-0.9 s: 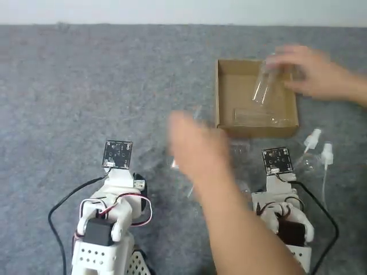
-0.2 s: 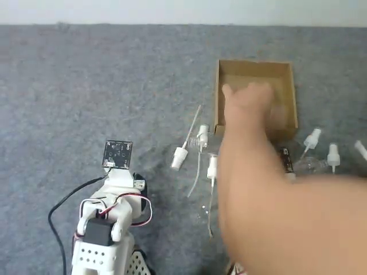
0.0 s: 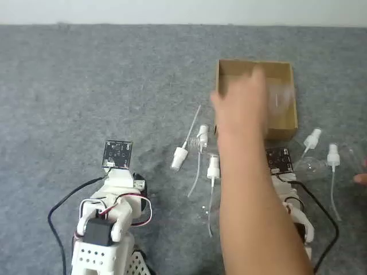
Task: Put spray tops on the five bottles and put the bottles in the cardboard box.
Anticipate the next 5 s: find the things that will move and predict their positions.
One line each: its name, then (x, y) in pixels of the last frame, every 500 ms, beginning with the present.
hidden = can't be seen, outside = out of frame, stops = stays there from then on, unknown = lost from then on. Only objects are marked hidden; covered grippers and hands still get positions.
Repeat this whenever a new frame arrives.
clear plastic bottle: (357, 160) (349, 172) stops
clear plastic bottle: (266, 102) (263, 158) stops

